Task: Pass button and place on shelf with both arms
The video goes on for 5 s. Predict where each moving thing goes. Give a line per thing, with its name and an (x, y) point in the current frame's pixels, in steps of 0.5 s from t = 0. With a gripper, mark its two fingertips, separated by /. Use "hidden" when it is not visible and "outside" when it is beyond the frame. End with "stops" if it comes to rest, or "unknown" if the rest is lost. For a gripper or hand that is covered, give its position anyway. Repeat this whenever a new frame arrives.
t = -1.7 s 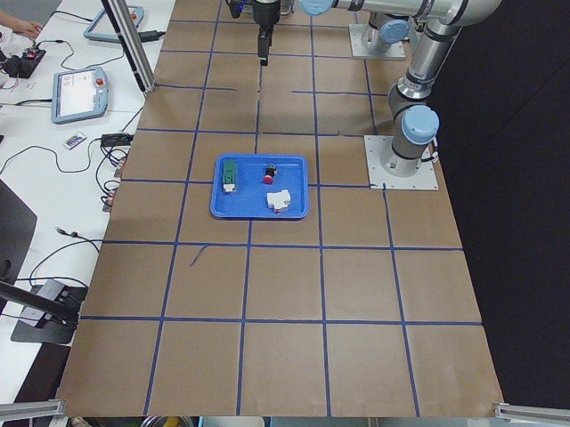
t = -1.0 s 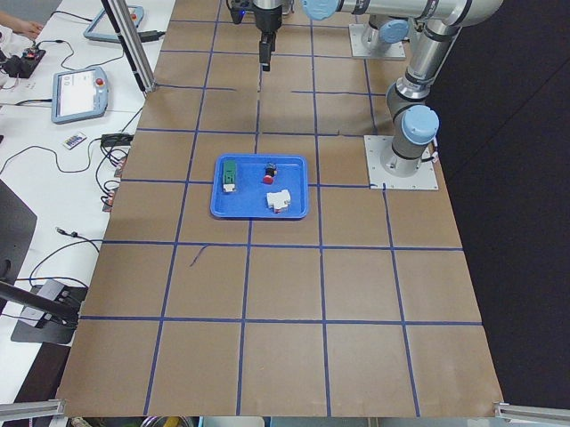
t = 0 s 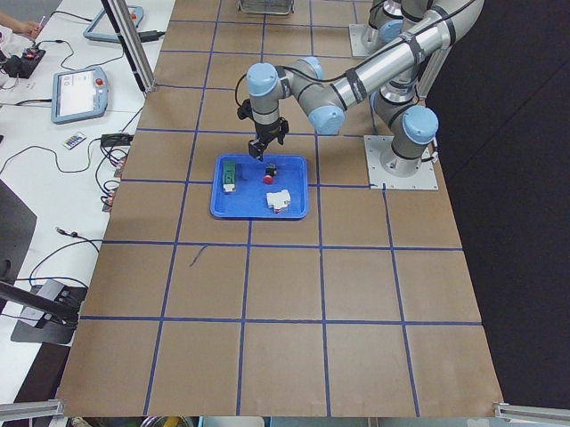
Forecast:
red and black push button: (270, 173) (270, 173) (270, 173) (270, 173) (270, 173) (270, 173) (270, 173) (267, 168) (266, 130) hidden hidden
robot's left gripper: (262, 159)/(280, 144) (257, 173)/(279, 165) (258, 179)/(281, 173) (258, 174)/(281, 171) (260, 174)/(283, 172) (260, 176)/(282, 174) (265, 177)/(276, 177) (262, 171)/(270, 170) (260, 140)/(268, 138) (266, 80)/(273, 77) (281, 42)/(285, 34)

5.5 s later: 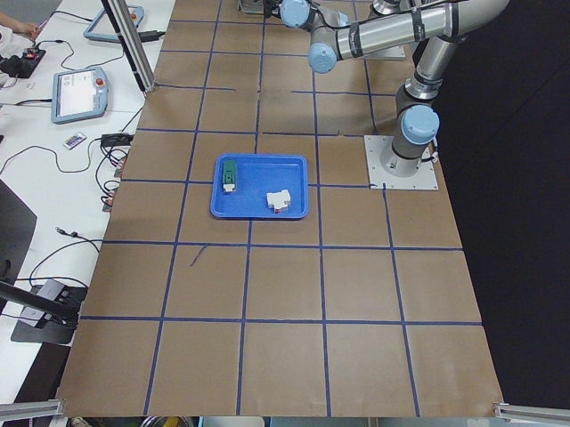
robot's left gripper: (292, 8)/outside outside outside outside outside outside outside outside outside outside (281, 0)/outside

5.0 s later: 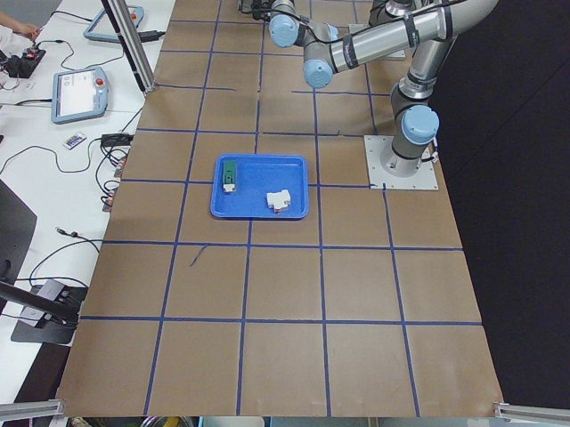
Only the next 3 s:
robot's left gripper: outside (273, 8)/outside (259, 42)/(257, 14) (257, 79)/(255, 53) (256, 74)/(255, 52) (262, 71)/(264, 53) (264, 73)/(266, 55)

